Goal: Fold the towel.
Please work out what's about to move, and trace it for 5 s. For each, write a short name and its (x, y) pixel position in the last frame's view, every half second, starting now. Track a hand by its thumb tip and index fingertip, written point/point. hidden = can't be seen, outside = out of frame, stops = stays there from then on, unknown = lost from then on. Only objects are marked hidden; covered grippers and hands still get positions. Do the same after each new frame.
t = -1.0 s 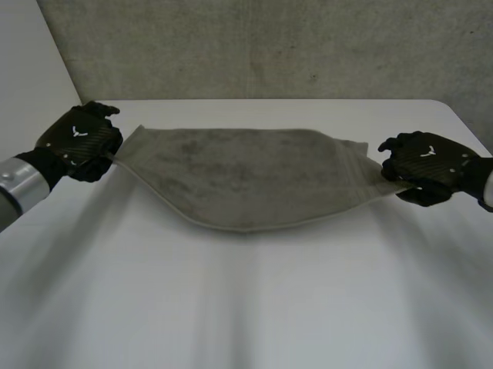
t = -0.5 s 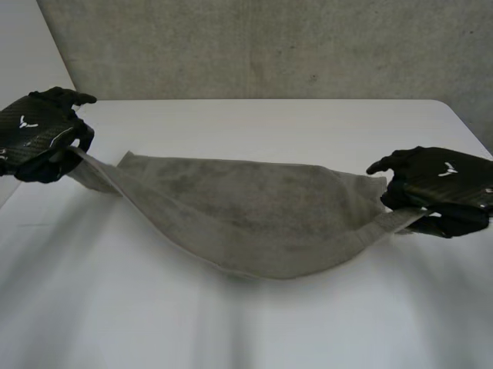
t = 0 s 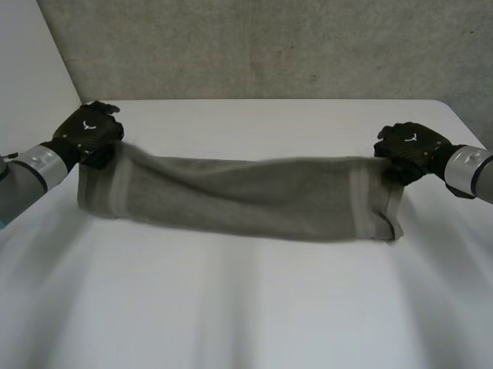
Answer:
gray towel: (243, 195) (244, 191) (245, 194) (245, 194) (245, 194) (246, 195) (259, 195) (324, 195) (311, 194) (280, 199) (273, 200)
left black robot hand: (112, 154)/(119, 141) (122, 164)/(132, 141) (131, 178)/(150, 121) (139, 184)/(146, 115) (144, 191)/(142, 116) (143, 200)/(139, 129) (141, 207)/(135, 137) (136, 202)/(130, 129) (136, 201)/(129, 127) (136, 201)/(129, 128) (175, 196)/(172, 120)
right black robot hand: (387, 175)/(378, 155) (386, 181)/(372, 154) (384, 185)/(374, 141) (385, 218)/(366, 165) (386, 236)/(364, 183) (389, 232)/(369, 190) (405, 220)/(389, 189) (475, 172)/(467, 153) (377, 130)/(355, 100) (250, 192)/(220, 165) (262, 198)/(230, 145)

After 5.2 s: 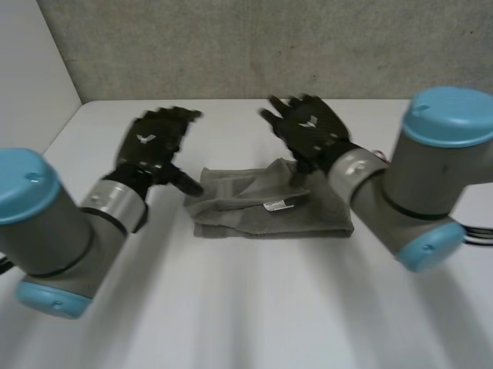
gray towel: (273, 200) (273, 200) (272, 199) (271, 199) (271, 199) (272, 198) (274, 198) (274, 198) (281, 198) (312, 202) (291, 209)
left black robot hand: (201, 192)/(201, 115) (240, 220)/(243, 155) (192, 199)/(183, 139) (206, 199)/(200, 138) (235, 204)/(239, 141) (213, 195)/(217, 134) (203, 194)/(198, 128) (203, 219)/(199, 162) (195, 243)/(194, 179) (192, 240)/(192, 173) (193, 236)/(193, 167)
right black robot hand: (294, 184)/(262, 112) (337, 227)/(317, 186) (334, 237)/(314, 199) (332, 241)/(313, 204) (332, 242)/(313, 204) (336, 240)/(317, 203) (355, 226)/(338, 180) (355, 228)/(352, 193) (352, 228)/(352, 200) (379, 202)/(376, 173) (292, 222)/(274, 188)

